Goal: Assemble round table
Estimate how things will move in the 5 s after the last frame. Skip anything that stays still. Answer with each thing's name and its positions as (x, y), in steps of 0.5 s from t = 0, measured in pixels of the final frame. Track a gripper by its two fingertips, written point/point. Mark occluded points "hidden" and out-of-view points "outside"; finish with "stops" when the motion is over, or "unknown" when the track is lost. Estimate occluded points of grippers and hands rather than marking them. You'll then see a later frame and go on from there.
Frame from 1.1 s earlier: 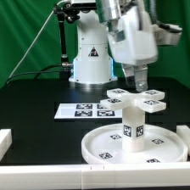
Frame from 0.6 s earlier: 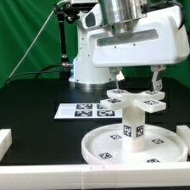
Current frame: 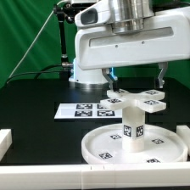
white cross-shaped table base: (134, 100) (134, 100) (134, 100) (134, 100) (134, 101) (134, 101) (130, 100) (126, 100) (126, 100) (127, 100) (129, 100)
white cylindrical table leg: (133, 129) (133, 129) (133, 129) (133, 129) (133, 129) (133, 129) (130, 129) (126, 129) (126, 129) (127, 129) (128, 129)
white round tabletop: (134, 147) (134, 147) (134, 147) (134, 147) (134, 147) (134, 147) (131, 147) (127, 147) (127, 147) (128, 147) (129, 146)
gripper: (119, 91)/(155, 88) (119, 92)/(154, 86) (122, 94)/(145, 86) (124, 96)/(137, 87) (132, 98)/(134, 89) (131, 103)/(134, 94) (129, 105)/(133, 96) (124, 104)/(129, 97) (117, 103)/(128, 97) (114, 102)/(136, 98) (116, 101)/(140, 99)

